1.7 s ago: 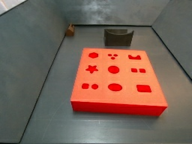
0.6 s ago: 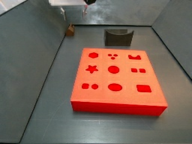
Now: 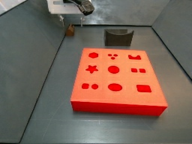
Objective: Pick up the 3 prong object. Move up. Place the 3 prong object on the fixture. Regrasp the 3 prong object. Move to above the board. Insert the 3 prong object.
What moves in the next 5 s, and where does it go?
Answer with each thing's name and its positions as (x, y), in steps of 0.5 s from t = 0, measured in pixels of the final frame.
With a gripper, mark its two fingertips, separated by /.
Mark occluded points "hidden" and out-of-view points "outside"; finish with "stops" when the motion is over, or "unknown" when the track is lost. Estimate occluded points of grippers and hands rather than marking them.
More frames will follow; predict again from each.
brown three-prong object: (70, 30) (73, 30) (76, 30) (77, 30) (77, 29) (78, 27) (78, 22) (77, 16) (77, 9) hidden (80, 4)
gripper: (81, 26)/(66, 26) (83, 28)/(68, 29) (86, 32)/(71, 32) (82, 33)/(75, 33) (81, 31)/(74, 31) (82, 30)/(76, 30) (82, 24)/(75, 24) (82, 19)/(74, 19) (81, 11)/(74, 12) (81, 2)/(73, 3) (83, 3)/(74, 3)

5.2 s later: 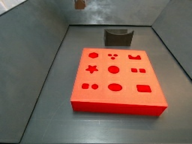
brown three-prong object: (80, 4) (89, 3) (99, 3) (109, 2) (116, 1) (118, 7) (120, 13) (120, 25) (120, 30) stops
gripper: (86, 7)/(77, 7) (93, 13)/(85, 13) (103, 16)/(94, 17) (114, 6)/(105, 7) (121, 4)/(112, 4) (127, 4)/(117, 4) (125, 15)/(116, 15) (124, 30)/(116, 30) (129, 35)/(111, 35) (132, 22)/(113, 22) (135, 9)/(114, 9)

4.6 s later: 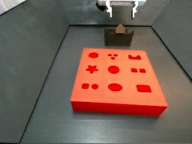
gripper: (132, 20)/(113, 20) (136, 7)/(115, 6) (138, 1)/outside (137, 2)/outside (136, 1)/outside outside outside outside (130, 10)/(110, 10) (127, 24)/(109, 24) (127, 30)/(109, 30)

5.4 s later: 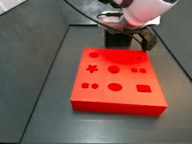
brown three-prong object: (120, 31) (119, 26) (120, 13) hidden hidden hidden (99, 0) (102, 2) (108, 6) (114, 10) (116, 19)
gripper: (127, 30)/(110, 30) (124, 24)/(115, 24) (125, 10)/(116, 10) outside outside outside outside outside outside outside (126, 14)/(113, 10)

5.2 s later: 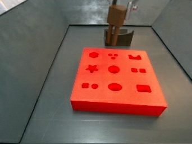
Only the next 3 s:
brown three-prong object: (115, 24) (118, 29) (118, 34) (118, 38) (116, 38) (116, 40) (116, 41)
gripper: (126, 19)/(114, 15) (129, 26)/(118, 22) (128, 32)/(119, 27) (127, 35)/(119, 30) (126, 37)/(118, 31) (125, 39)/(117, 33) (126, 41)/(118, 35)

